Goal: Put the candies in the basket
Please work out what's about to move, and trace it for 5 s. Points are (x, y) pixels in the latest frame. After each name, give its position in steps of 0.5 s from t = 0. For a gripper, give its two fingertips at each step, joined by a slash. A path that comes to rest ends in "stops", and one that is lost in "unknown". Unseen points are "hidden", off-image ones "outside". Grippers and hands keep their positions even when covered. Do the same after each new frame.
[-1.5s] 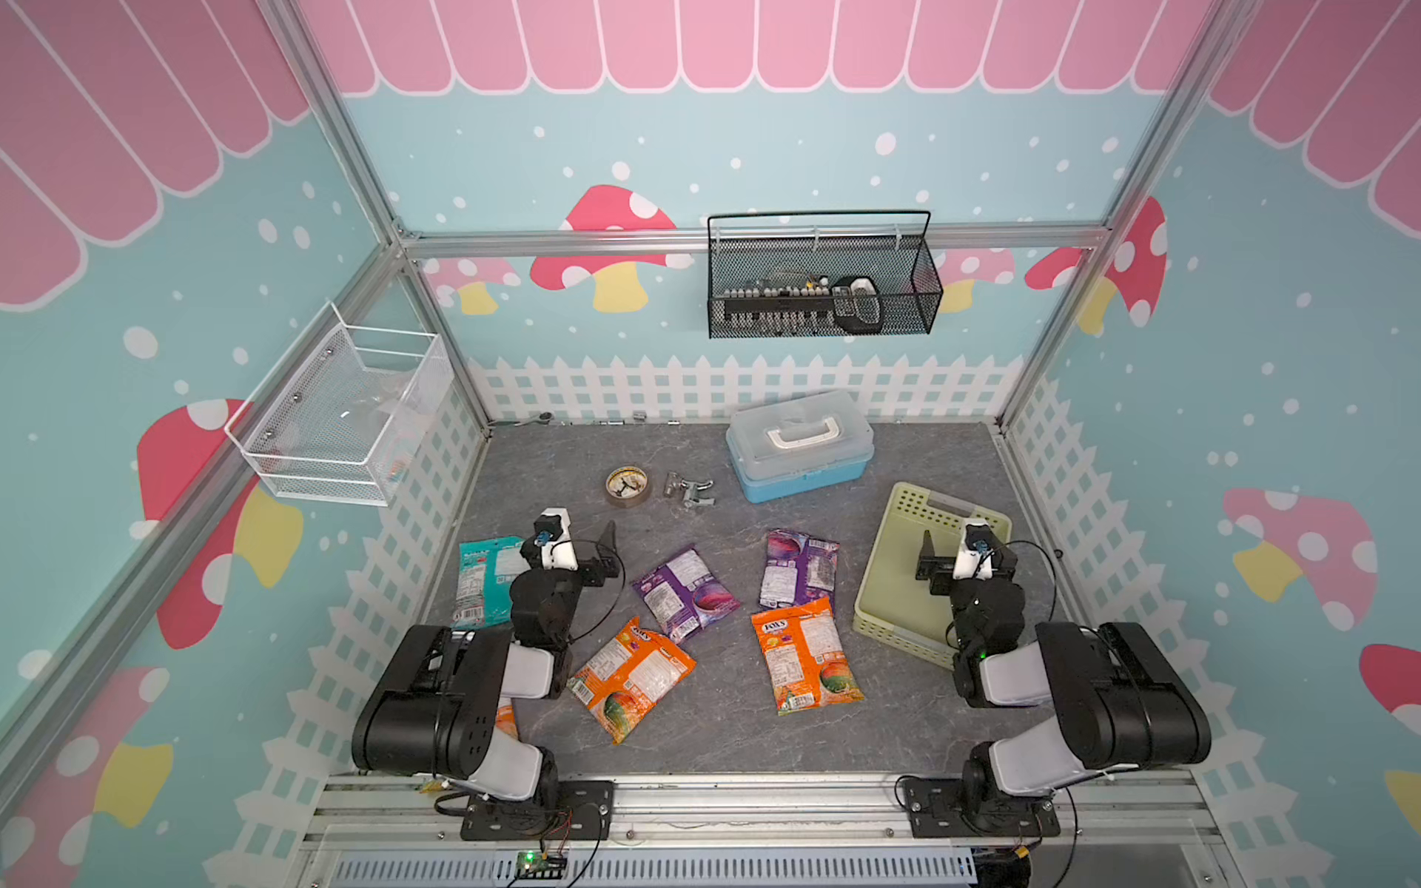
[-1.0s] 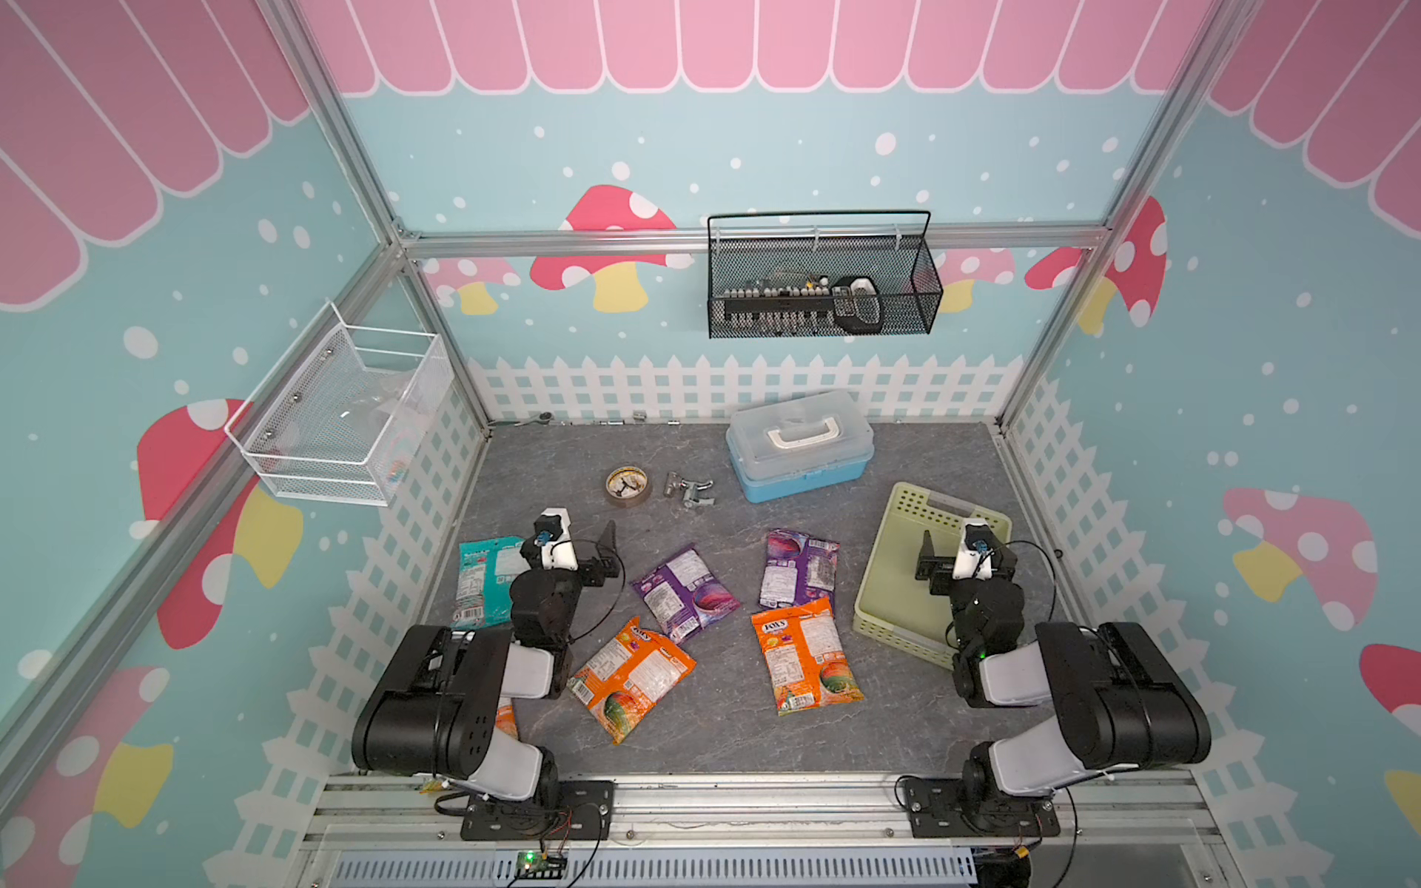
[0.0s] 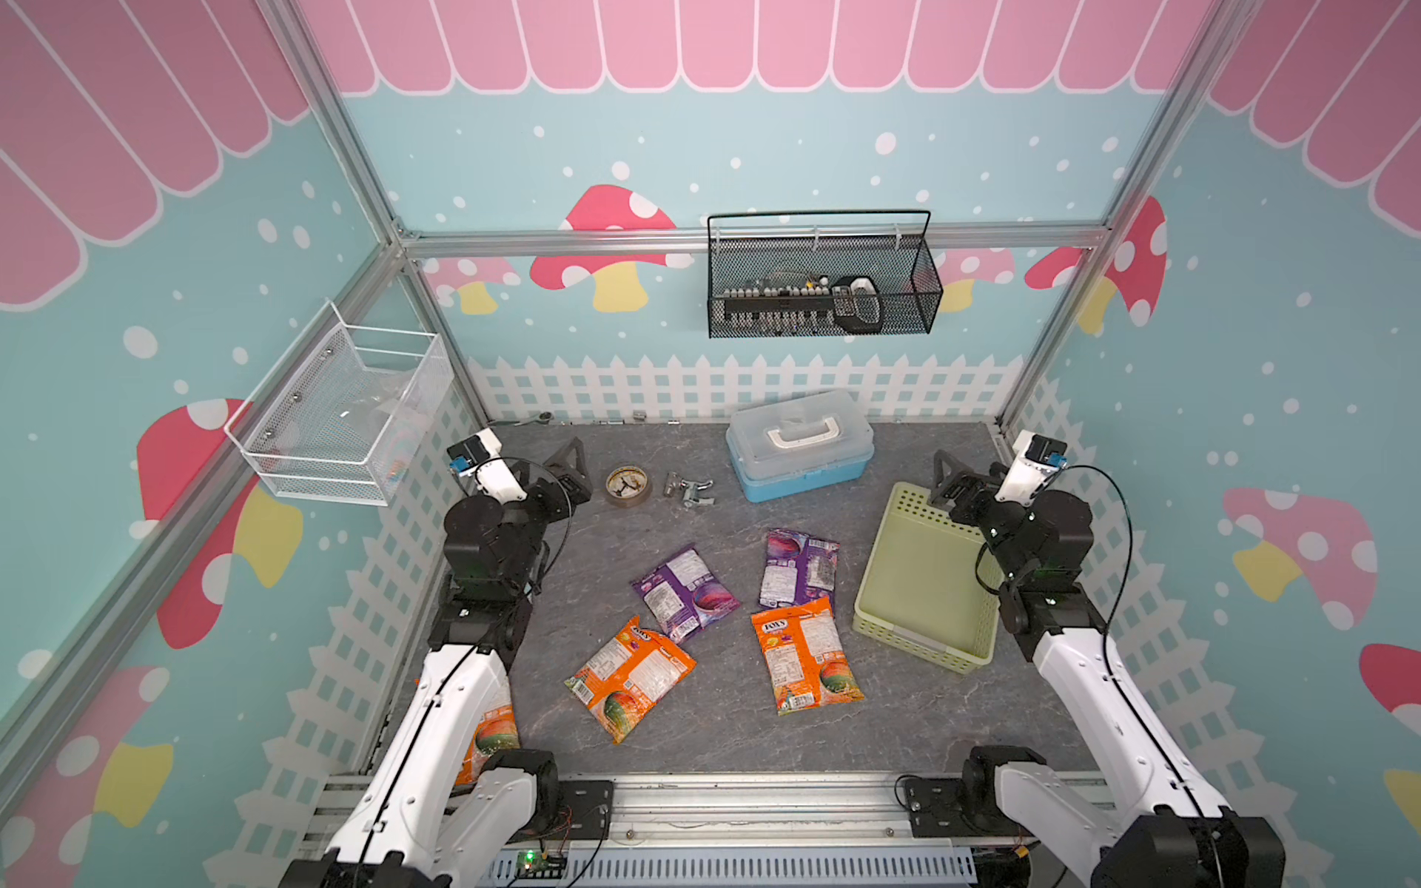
orange candy bag: (806, 655) (806, 655) (806, 655) (806, 655) (806, 655) (806, 655) (806, 657) (804, 657) (799, 649) (799, 591) (877, 518)
robot's left gripper: (527, 461)/(577, 442) (588, 517)/(624, 504) (677, 581)/(715, 580) (692, 599)/(734, 600) (718, 625)/(751, 629) (742, 658)/(761, 660) (766, 667)/(777, 668) (766, 669)/(772, 670) (766, 669)/(771, 670) (755, 624)/(777, 628) (687, 568)/(738, 579)
robot's right gripper: (939, 453)/(992, 465) (873, 505)/(917, 512) (814, 597)/(850, 599) (832, 675)/(861, 679) (817, 658)/(846, 656) (816, 659)/(844, 655) (821, 659)/(850, 657) (815, 662)/(842, 661) (818, 649)/(821, 649) (821, 596)/(822, 596) (893, 519)/(895, 519)

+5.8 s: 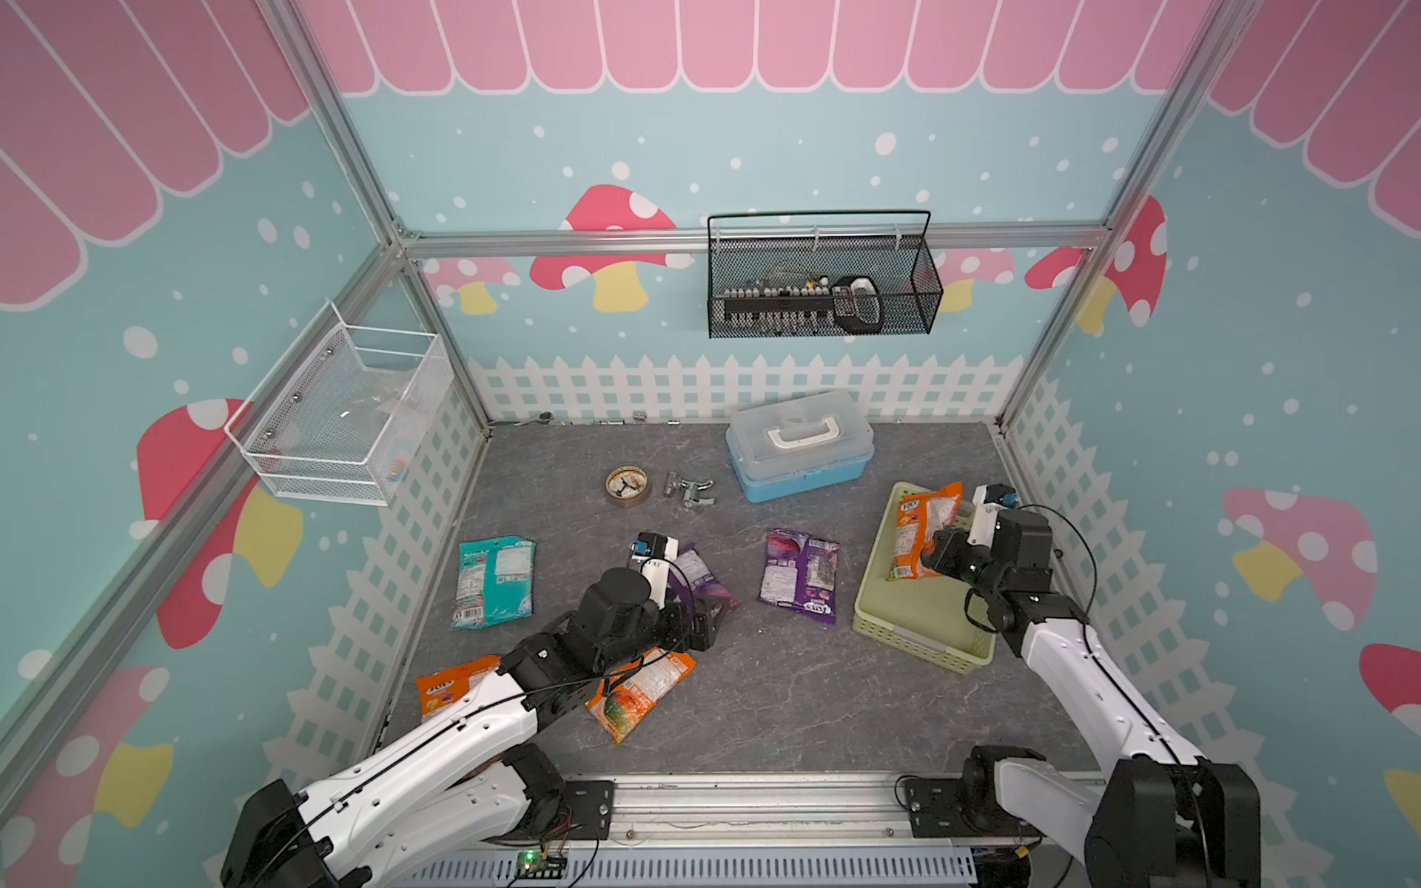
orange candy bag: (928, 533) (917, 546) (913, 558) stops
purple candy bag: (799, 573) (799, 573) (799, 573) (799, 573) (799, 573) (801, 573) (800, 570) (798, 566) (795, 562) (793, 558) (795, 532)
robot's left gripper: (676, 593)/(727, 603) (674, 595)/(726, 603) (674, 598)/(726, 605) (699, 604)/(733, 605) (740, 599)/(758, 595) (760, 603)/(777, 599) (766, 595)/(768, 594) (764, 579)/(766, 578) (766, 573)/(767, 572) (763, 561)/(764, 561) (708, 519)/(744, 503)
robot's right gripper: (937, 534)/(939, 535) (924, 545)/(929, 548) (928, 547)/(954, 561) (897, 516)/(933, 526) (838, 545)/(874, 543) (807, 542)/(844, 541) (798, 545)/(837, 542) (770, 587)/(805, 563) (779, 589)/(812, 565) (783, 572)/(785, 570) (800, 528)/(803, 527)

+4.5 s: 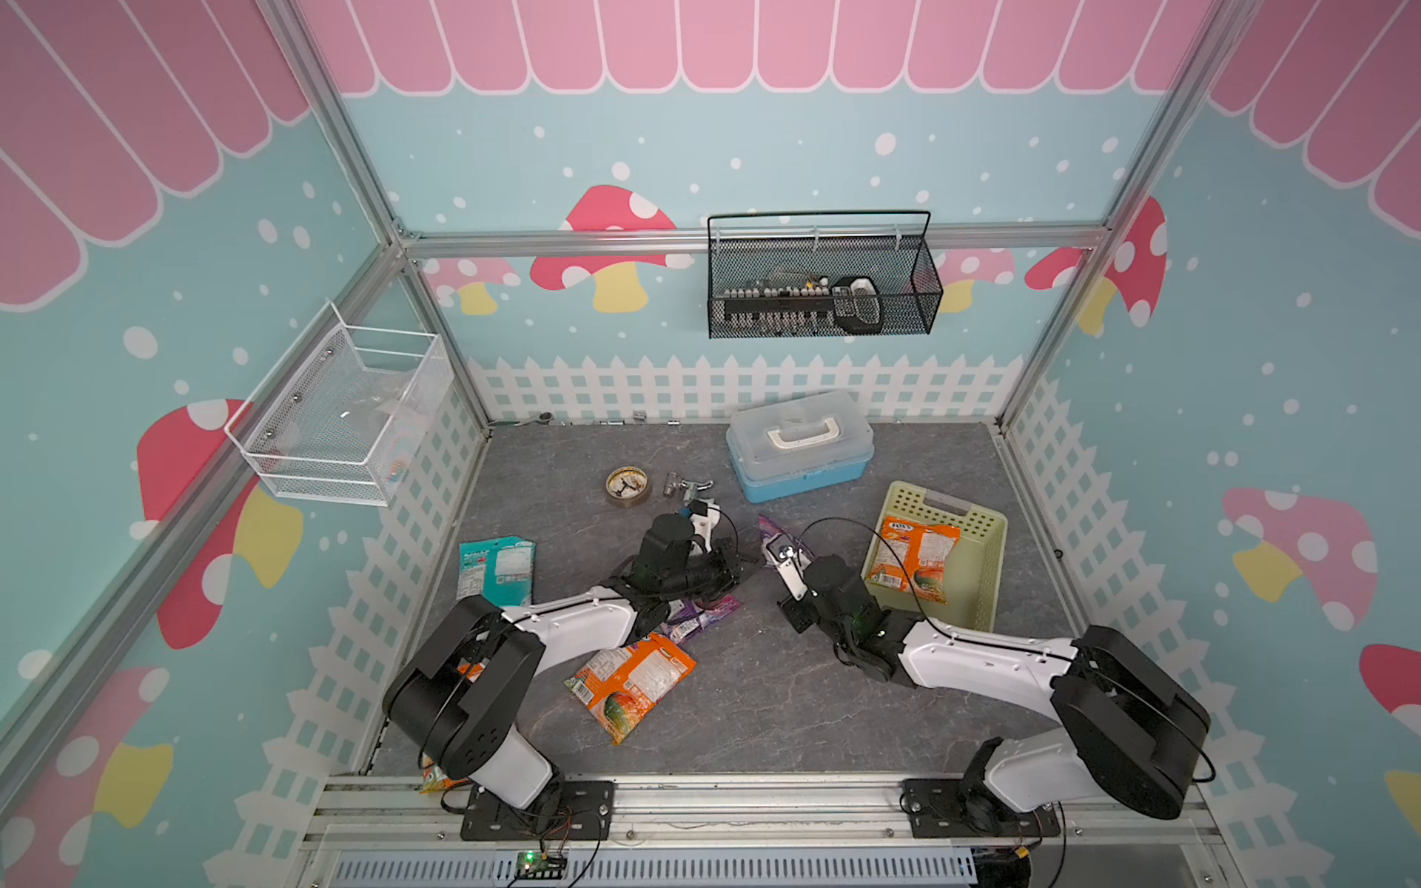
purple candy bag: (793, 557) (795, 531) (895, 484) (955, 515) hidden (941, 568) stops
robot's left gripper: (762, 560)/(764, 559) (703, 517)/(740, 502) (661, 515)/(707, 508) (660, 523)/(707, 518) (660, 523)/(707, 518) (658, 529)/(705, 524) (657, 532)/(704, 527) (645, 535)/(694, 528) (625, 555)/(660, 543) (655, 585)/(667, 579) (659, 597)/(667, 594)
robot's right gripper: (783, 571)/(785, 569) (804, 522)/(806, 521) (911, 480)/(913, 478) (957, 506)/(958, 504) (954, 514)/(955, 512) (944, 547)/(957, 531) (942, 585)/(965, 556) (931, 604)/(956, 572) (884, 533)/(929, 509) (775, 525)/(798, 519) (715, 574)/(732, 567)

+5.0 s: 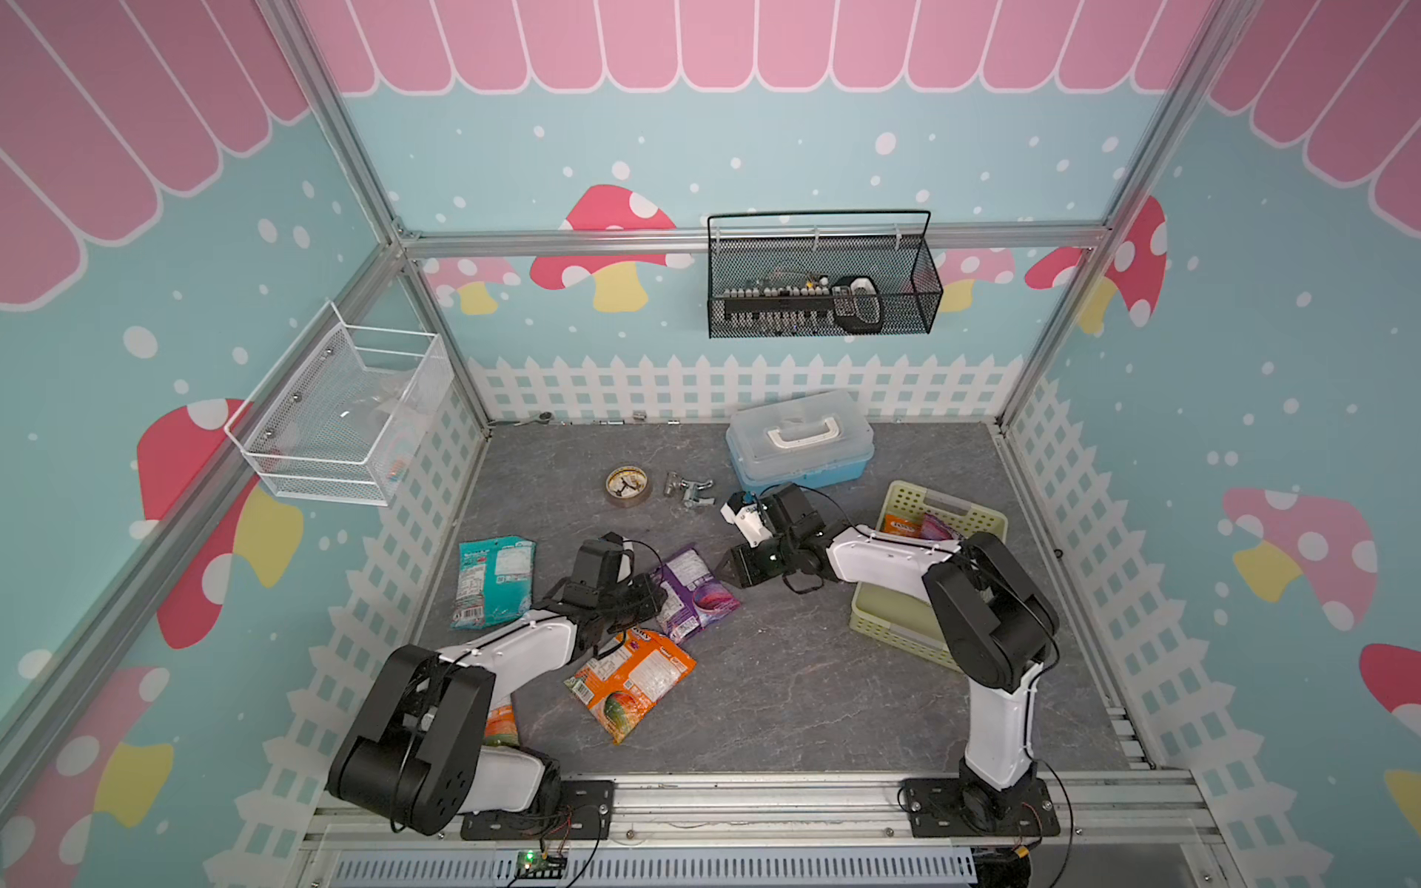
purple candy bag: (686, 595) (686, 593) (688, 593) (696, 585) (755, 541) (856, 496) (924, 517) (925, 535) (913, 546) stops
robot's left gripper: (659, 597)/(667, 594) (660, 601)/(668, 597) (659, 601)/(669, 597) (658, 594)/(673, 587) (644, 543)/(687, 534) (642, 555)/(686, 550) (642, 556)/(686, 550) (643, 558)/(687, 552) (643, 558)/(687, 552) (642, 558)/(686, 552) (618, 576)/(663, 553)
robot's right gripper: (715, 574)/(732, 567) (706, 591)/(722, 584) (705, 589)/(712, 587) (709, 581)/(712, 580) (747, 540)/(751, 539) (865, 489)/(869, 489) (941, 503)/(946, 504) (930, 515)/(934, 516) (928, 549)/(938, 553) (936, 551)/(956, 560) (922, 523)/(946, 532)

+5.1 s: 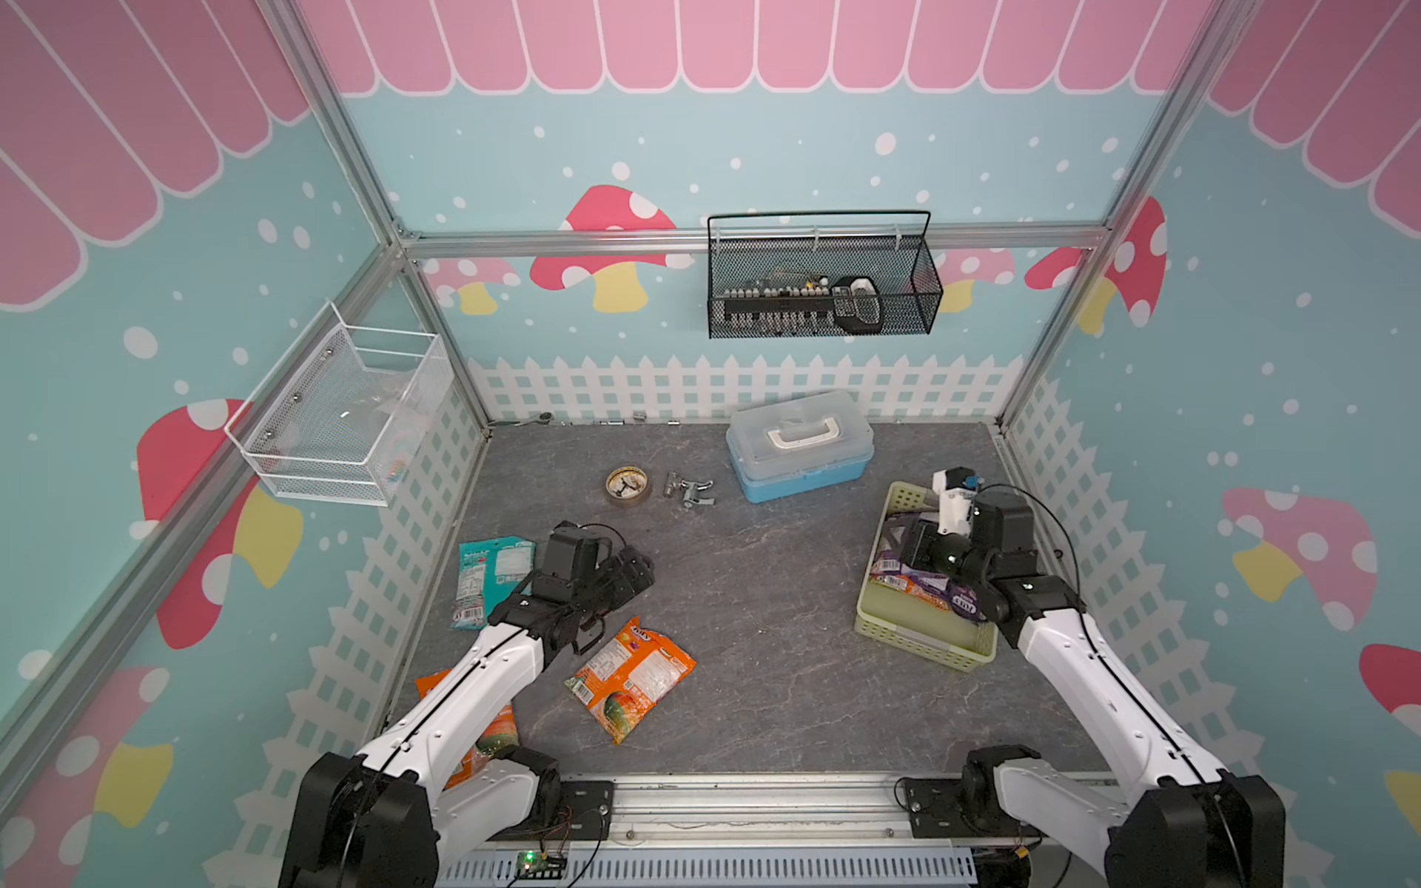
orange candy bag: (630, 677) (630, 677) (633, 679) (633, 679) (633, 679) (697, 619) (806, 551) (901, 539) (923, 554) (918, 580) (914, 599)
robot's left gripper: (606, 595)/(650, 563) (603, 656)/(640, 613) (602, 658)/(639, 613) (603, 657)/(639, 612) (604, 655)/(639, 610) (598, 575)/(644, 545) (612, 561)/(660, 546) (622, 558)/(670, 549) (637, 560)/(682, 556) (652, 563)/(695, 564) (652, 562)/(695, 564)
robot's right gripper: (884, 526)/(909, 531) (734, 616)/(752, 607) (655, 642)/(670, 626) (654, 660)/(667, 646) (659, 653)/(660, 652) (708, 601)/(709, 600) (808, 540)/(810, 539) (916, 528)/(919, 528) (934, 548)/(936, 548) (922, 574)/(924, 574) (930, 581)/(955, 585)

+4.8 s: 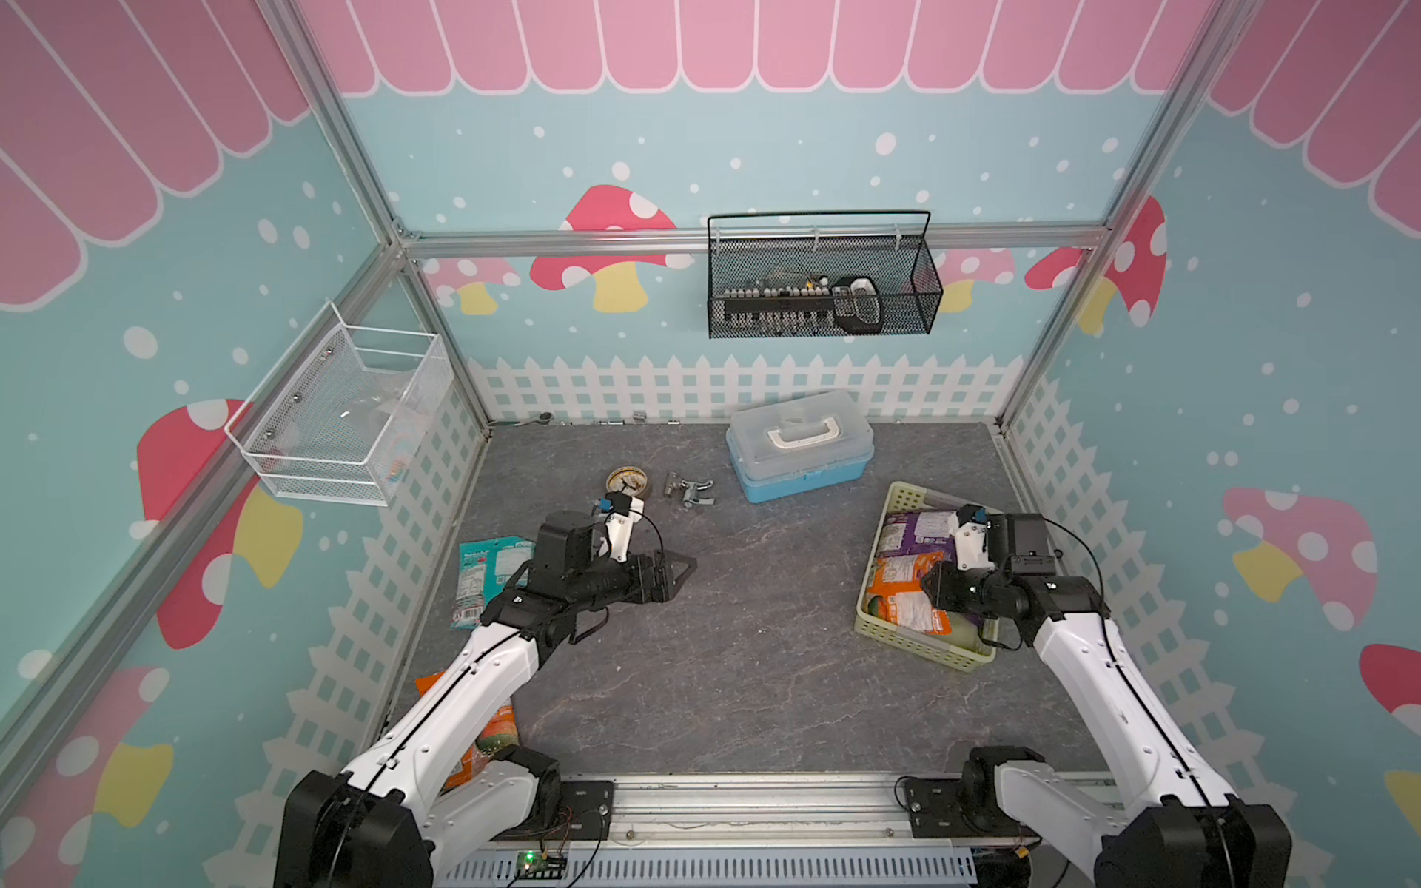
orange candy bag: (466, 721) (466, 721) (466, 721) (466, 721) (466, 721) (468, 719) (488, 700) (524, 679) (537, 670) stops
robot's left gripper: (652, 562)/(695, 564) (652, 562)/(694, 564) (645, 559)/(689, 559) (570, 562)/(621, 537) (471, 669)/(495, 612) (469, 702)/(484, 644) (491, 686)/(509, 632) (569, 660)/(589, 612) (518, 669)/(525, 621) stops
robot's right gripper: (922, 582)/(939, 585) (938, 577)/(967, 584) (913, 581)/(938, 590) (919, 560)/(947, 570) (818, 551)/(846, 550) (777, 567)/(806, 563) (757, 577)/(786, 570) (660, 604)/(684, 592) (589, 621)/(605, 609) (563, 631)/(579, 618) (567, 636)/(569, 635)

